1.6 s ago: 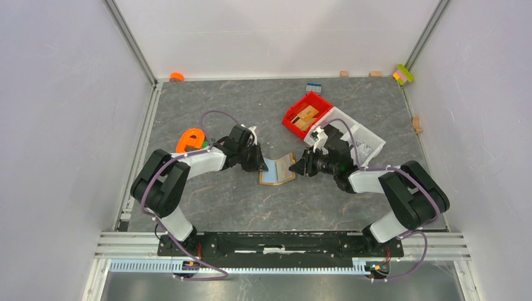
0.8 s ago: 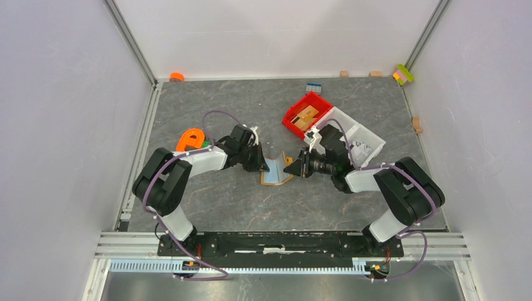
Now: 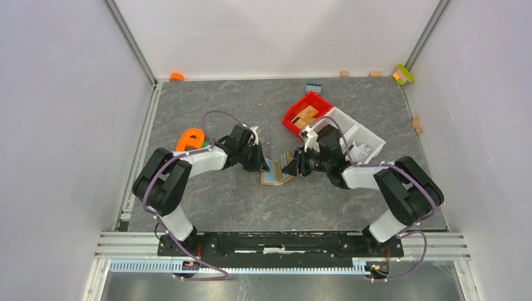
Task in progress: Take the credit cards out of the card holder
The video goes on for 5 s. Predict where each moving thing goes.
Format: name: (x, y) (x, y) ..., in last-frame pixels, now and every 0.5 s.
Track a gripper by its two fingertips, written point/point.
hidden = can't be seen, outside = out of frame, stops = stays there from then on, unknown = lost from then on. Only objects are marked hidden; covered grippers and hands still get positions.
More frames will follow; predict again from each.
gold credit card with black stripe: (278, 170) (277, 169) (275, 169) (268, 172) (268, 173) (269, 172) (270, 171) (272, 169) stops
robot's left gripper: (268, 170)/(268, 170) (268, 170)/(269, 170) (263, 166)/(269, 165) (258, 166)/(270, 162) (261, 166)/(270, 163) (267, 166)/(267, 166) (268, 164)/(268, 164) (272, 163)/(272, 163) (276, 160)/(276, 160) stops
robot's right gripper: (282, 170)/(287, 168) (282, 170)/(284, 169) (286, 169)/(286, 169) (287, 170)/(287, 170) (287, 170)/(287, 170) (291, 169)/(296, 167) (291, 162)/(297, 158) (285, 168)/(288, 166) (284, 168)/(286, 166) (284, 165)/(285, 165) (286, 164)/(286, 164)

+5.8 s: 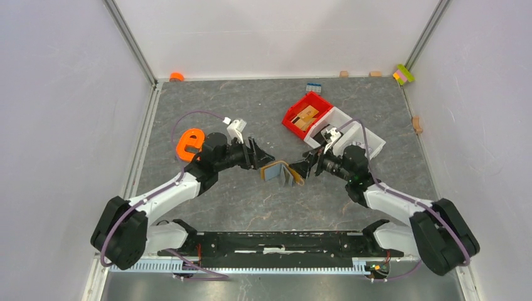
robot's left gripper: (264, 156)/(274, 158) (235, 151)/(254, 156) (247, 161)/(264, 169) (259, 163)/(275, 174) (259, 165)/(276, 175) (262, 165)/(278, 176) (265, 168)/(281, 179) (267, 169)/(283, 180) (266, 167)/(283, 178) (261, 164)/(273, 170) (262, 169)/(271, 175)
robot's right gripper: (290, 164)/(302, 154) (309, 153)/(328, 146) (301, 169)/(318, 157) (290, 177)/(304, 163) (289, 179)/(302, 165) (290, 172)/(301, 162) (288, 173)/(296, 167) (285, 173)/(287, 171) (284, 173)/(284, 173) (289, 169)/(289, 169) (286, 171)/(289, 168)

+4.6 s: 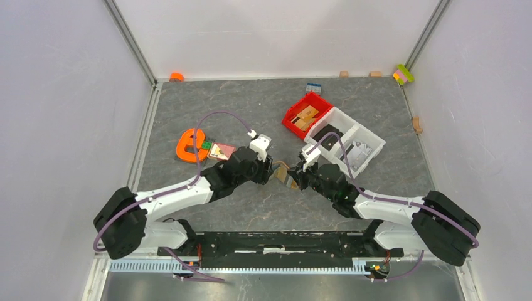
tan card holder: (284, 175) (281, 173) (280, 173) (279, 173) (279, 172) (283, 166) stops
gold credit card with black stripe: (284, 175) (280, 173) (278, 174) (277, 174) (276, 174) (279, 167) stops
robot's left gripper: (263, 165)/(272, 170) (263, 171)/(269, 174) (268, 172)/(268, 172) (271, 174)/(271, 174) (273, 173)/(273, 173) (267, 174)/(276, 177) (269, 173)/(277, 176) (259, 167)/(271, 170) (269, 171)/(274, 172) stops
robot's right gripper: (289, 169)/(289, 169) (286, 173)/(291, 169) (281, 180)/(292, 170) (281, 179)/(291, 169) (286, 176)/(292, 170) (292, 170)/(293, 170) (291, 171)/(292, 171) (292, 171)/(292, 170) (291, 171)/(292, 171) (292, 172)/(300, 169) (295, 167)/(301, 163)

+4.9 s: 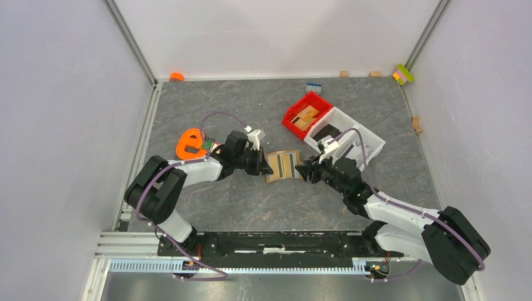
tan card holder: (283, 165) (286, 164) (290, 163) (293, 161) (295, 162) (296, 163) (296, 163) (296, 164) (294, 165) stops
gold credit card with black stripe: (277, 166) (279, 166) (282, 164) (285, 163) (287, 164) (287, 164) stops
robot's left gripper: (272, 172)/(272, 172) (275, 170)/(275, 170) (279, 171)/(279, 171) (281, 171)/(281, 171) (284, 172)/(284, 172) (285, 172)/(285, 172) (284, 173)/(284, 173) (282, 173)/(282, 173) stops
robot's right gripper: (296, 166)/(303, 162) (295, 170)/(298, 168) (298, 165)/(301, 163) (294, 165)/(297, 163) (292, 168)/(295, 164) (291, 169)/(296, 163) (293, 168)/(294, 167) stops

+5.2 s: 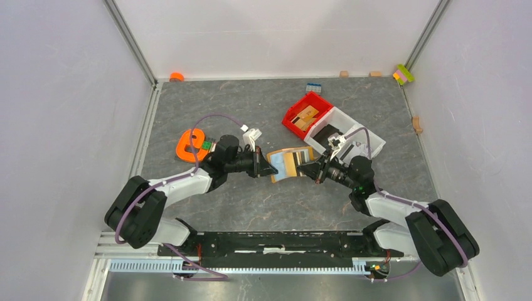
tan card holder: (291, 163) (276, 160) (276, 161) (276, 161) (276, 161) (276, 161) (278, 158) (280, 152) (283, 148) (288, 148) (293, 153)
gold credit card with black stripe: (292, 164) (306, 155) (305, 133) (304, 123) stops
robot's left gripper: (277, 171)/(277, 171) (266, 168)/(266, 168) (264, 170)/(264, 170) (264, 170)/(264, 170) (264, 170)/(264, 170) (264, 170)/(264, 170) (265, 170)/(265, 170) (266, 168)/(266, 168) (271, 157)/(271, 157) (277, 158)/(277, 158) (283, 162)/(283, 162)
robot's right gripper: (297, 166)/(297, 166) (310, 158)/(310, 158) (308, 131)/(308, 131) (307, 112)/(307, 112) (307, 113)/(307, 113) (306, 106)/(314, 112) (304, 134)/(322, 135) (301, 153)/(317, 150) (304, 156)/(321, 151) (307, 157)/(324, 150) (305, 157)/(317, 149)

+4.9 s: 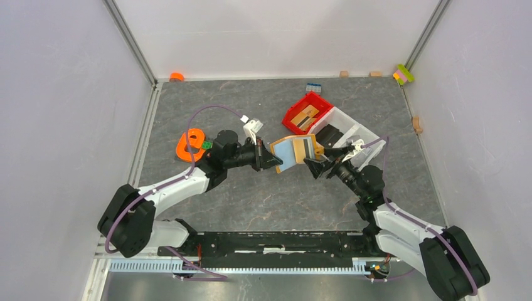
tan card holder: (293, 152) (293, 155) (286, 163) stops
robot's left gripper: (282, 161)/(282, 161) (281, 163)/(281, 163) (265, 159)/(271, 160) (262, 153)/(270, 155) (283, 164)/(283, 164) (282, 164)/(285, 165) (287, 164)/(288, 164) (286, 162)/(286, 162) (284, 161)/(284, 161) (286, 164)/(286, 164) (289, 167)/(289, 167)
robot's right gripper: (305, 158)/(320, 149) (307, 156)/(307, 156) (298, 165)/(298, 165) (298, 165)/(298, 165) (298, 165)/(298, 165) (296, 162)/(296, 162) (295, 161)/(295, 161) (297, 160)/(298, 159) stops

